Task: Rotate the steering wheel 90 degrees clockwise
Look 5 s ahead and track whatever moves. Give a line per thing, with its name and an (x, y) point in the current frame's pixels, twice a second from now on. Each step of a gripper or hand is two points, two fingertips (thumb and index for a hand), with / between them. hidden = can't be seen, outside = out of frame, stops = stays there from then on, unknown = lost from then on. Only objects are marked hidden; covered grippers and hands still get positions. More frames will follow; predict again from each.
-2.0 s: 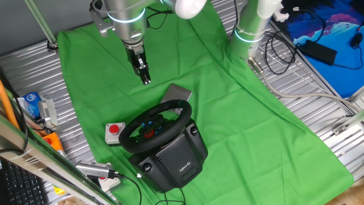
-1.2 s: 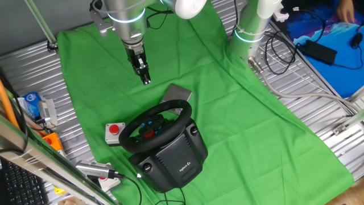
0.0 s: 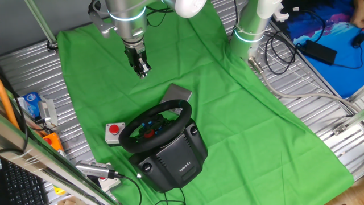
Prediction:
human hand: (353, 23)/(362, 28) (352, 22)/(361, 28) (351, 22)/(360, 27) (349, 22)/(359, 25) (337, 12)/(344, 18) outside outside outside outside outside outside

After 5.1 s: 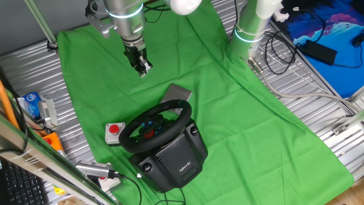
gripper: (142, 75)/(142, 75) (142, 75)/(142, 75) (140, 71)/(140, 71) (138, 68)/(138, 68) (136, 75)/(136, 75) (138, 80)/(138, 80) (140, 84)/(140, 84) stops

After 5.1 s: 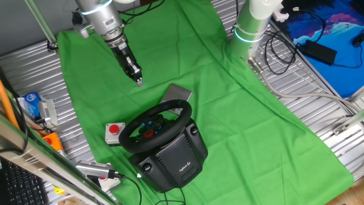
gripper: (141, 86)/(141, 86) (141, 88)/(141, 88) (143, 95)/(143, 95) (152, 98)/(152, 98) (154, 99)/(154, 99) (154, 99)/(154, 99) (154, 99)/(154, 99) (154, 99)/(154, 99) (154, 99)/(154, 99) (155, 101)/(155, 101) (155, 108)/(155, 108)

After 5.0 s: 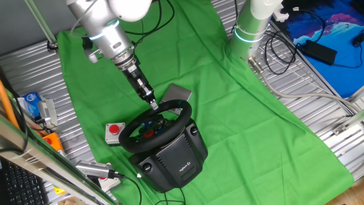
gripper: (155, 108)/(155, 108) (153, 113)/(153, 113) (150, 115)/(150, 115) (146, 116)/(146, 116) (141, 117)/(141, 117) (137, 119)/(137, 119) (135, 122)/(135, 122) (135, 125)/(135, 125) (135, 127)/(135, 127) (139, 126)/(139, 126) (141, 125)/(141, 125)

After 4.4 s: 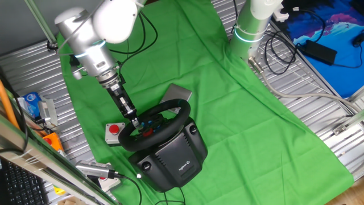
gripper: (138, 126)/(138, 126) (140, 125)/(140, 125) (143, 121)/(143, 121) (147, 119)/(147, 119) (150, 118)/(150, 118) (152, 116)/(152, 116) (154, 112)/(154, 112) (151, 112)/(151, 112) (147, 114)/(147, 114) (147, 115)/(147, 115) (148, 116)/(148, 116)

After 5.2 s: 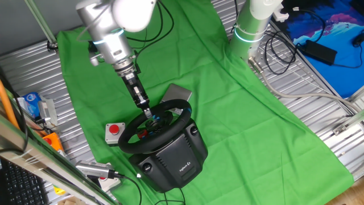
gripper: (150, 116)/(150, 116) (155, 118)/(155, 118) (159, 117)/(159, 117) (161, 115)/(161, 115) (163, 111)/(163, 111) (165, 110)/(165, 110) (167, 110)/(167, 110) (169, 110)/(169, 110) (171, 111)/(171, 111) stops

